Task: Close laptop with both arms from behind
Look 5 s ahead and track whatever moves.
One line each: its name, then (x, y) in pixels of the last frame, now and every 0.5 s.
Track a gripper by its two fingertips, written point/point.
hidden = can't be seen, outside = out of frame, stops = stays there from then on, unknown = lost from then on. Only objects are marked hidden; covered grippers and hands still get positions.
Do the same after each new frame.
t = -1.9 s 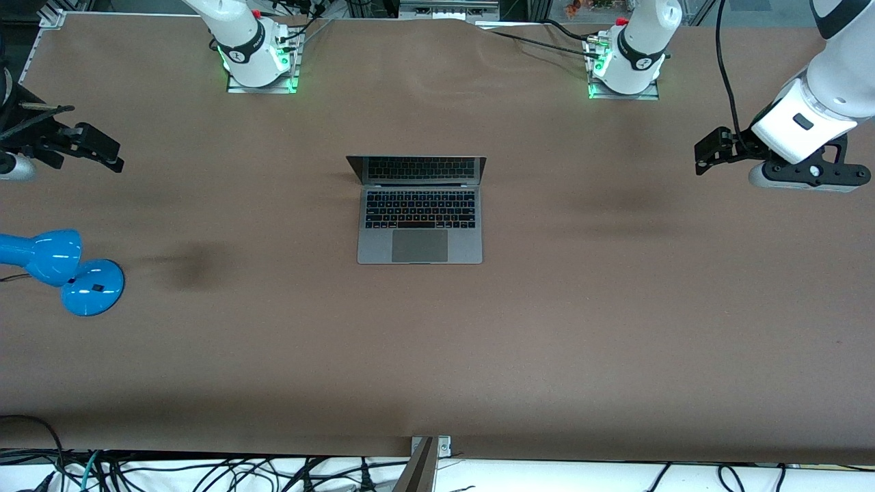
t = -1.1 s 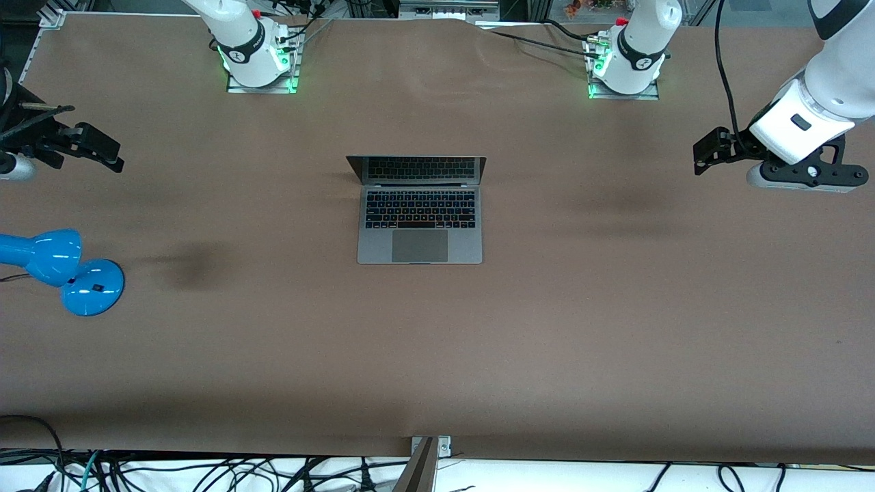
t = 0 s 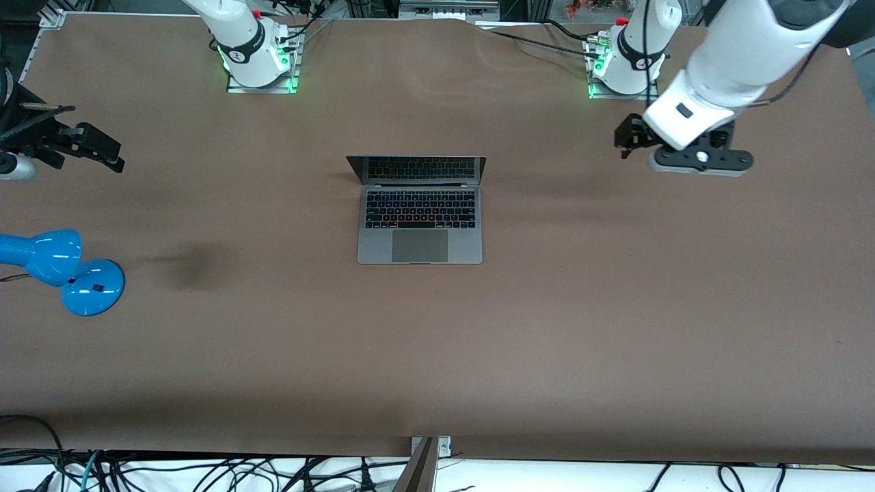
robot's left gripper: (624, 154)/(677, 157) (568, 128)/(619, 130) (512, 94)/(560, 95) (479, 78)/(525, 76) (466, 79)/(506, 76) (479, 76)/(487, 75) (488, 77)/(488, 77) (487, 82)/(487, 82) (484, 105)/(484, 105) (477, 134)/(478, 134) (476, 154)/(477, 154)
robot's right gripper: (64, 164)/(119, 168) (64, 164)/(119, 168) (64, 164)/(119, 168) (71, 160)/(126, 164) (138, 142)/(190, 139) (215, 127)/(262, 120) (270, 111)/(314, 108) (313, 104)/(344, 104) (344, 122)/(344, 122) (353, 135)/(353, 135) (365, 147)/(365, 147)

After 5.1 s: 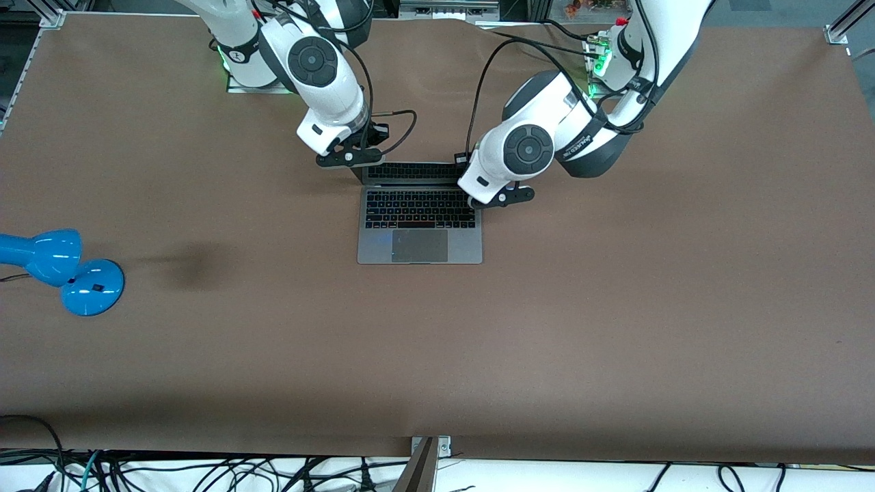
robot's left gripper: (476, 157)/(477, 157) (477, 172)/(477, 172) (478, 188)/(478, 187) (480, 200)/(480, 200) (481, 213)/(482, 213) (479, 222)/(480, 222) (476, 230)/(476, 230) (472, 234)/(473, 234) (472, 235)/(472, 235) (469, 239)/(476, 237) (467, 243)/(498, 233)
robot's right gripper: (365, 149)/(366, 149) (368, 163)/(368, 163) (367, 187)/(367, 187) (367, 202)/(367, 202) (367, 216)/(368, 216) (367, 228)/(368, 228) (368, 236)/(368, 236) (369, 240)/(369, 240) (371, 244)/(372, 244) (372, 250)/(377, 250) (337, 258)/(370, 258)

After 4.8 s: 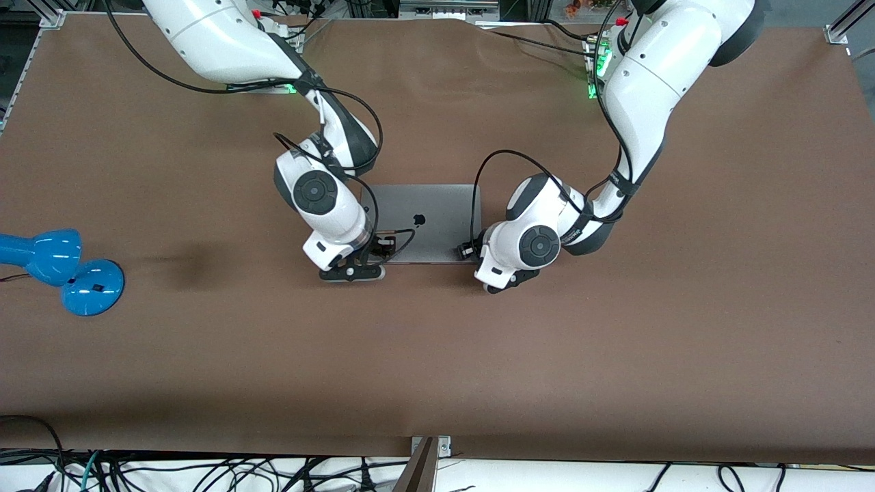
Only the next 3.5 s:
robot's left gripper: (465, 246)/(485, 237) (483, 232)/(520, 223) (516, 197)/(561, 193) (598, 169)/(647, 170) (681, 154)/(733, 160) (696, 145)/(750, 150) (700, 144)/(754, 151) (697, 152)/(751, 159)
robot's right gripper: (363, 259)/(384, 258) (295, 250)/(337, 251) (208, 257)/(251, 254) (99, 236)/(151, 233) (51, 155)/(107, 156) (74, 153)/(127, 154) (84, 156)/(137, 156) (85, 156)/(138, 156)

